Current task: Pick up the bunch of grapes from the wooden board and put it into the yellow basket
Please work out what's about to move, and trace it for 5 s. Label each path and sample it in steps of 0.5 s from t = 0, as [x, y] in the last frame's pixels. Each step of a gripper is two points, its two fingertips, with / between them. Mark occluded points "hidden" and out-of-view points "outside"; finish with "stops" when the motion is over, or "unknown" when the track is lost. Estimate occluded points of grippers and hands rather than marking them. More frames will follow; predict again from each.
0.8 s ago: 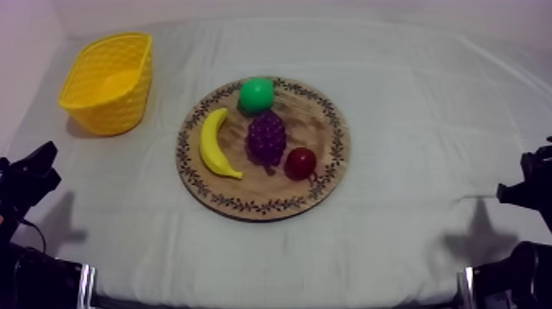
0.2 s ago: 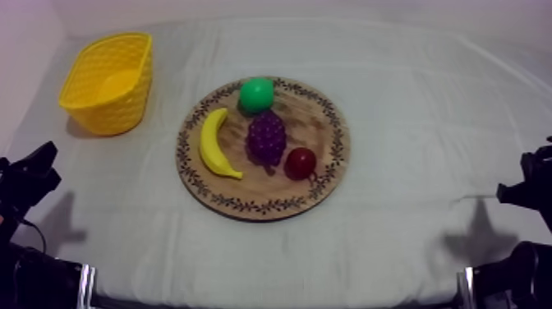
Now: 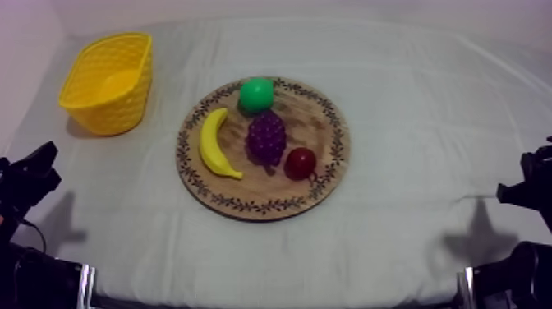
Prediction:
purple bunch of grapes: [267, 140] [267, 140] [267, 140] [267, 140] [267, 140] [267, 140] [267, 140] [267, 140] [267, 140] [264, 134] [253, 105]
robot's left gripper: [55, 154]/[55, 154] [63, 154]/[63, 154] [69, 161]/[69, 161] [64, 149]/[64, 149] [72, 91]/[72, 91] [173, 50]/[173, 50] [234, 72]/[252, 72] [227, 81]/[292, 86] [234, 116]/[295, 128] [234, 128]/[289, 139] [238, 136]/[278, 145]

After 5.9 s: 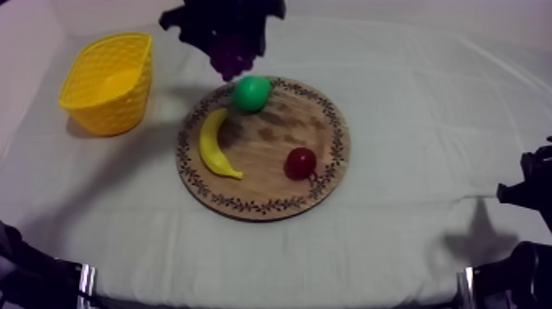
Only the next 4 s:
purple bunch of grapes: [232, 54] [180, 42] [127, 31] [97, 39] [104, 76] [115, 95] stops
robot's left gripper: [211, 55]/[255, 60] [149, 28]/[189, 26] [87, 24]/[122, 18] [87, 42]/[120, 36] [89, 80]/[125, 75] [80, 75]/[126, 66] [63, 52]/[106, 43] [47, 73]/[62, 71] [48, 121]/[49, 121]

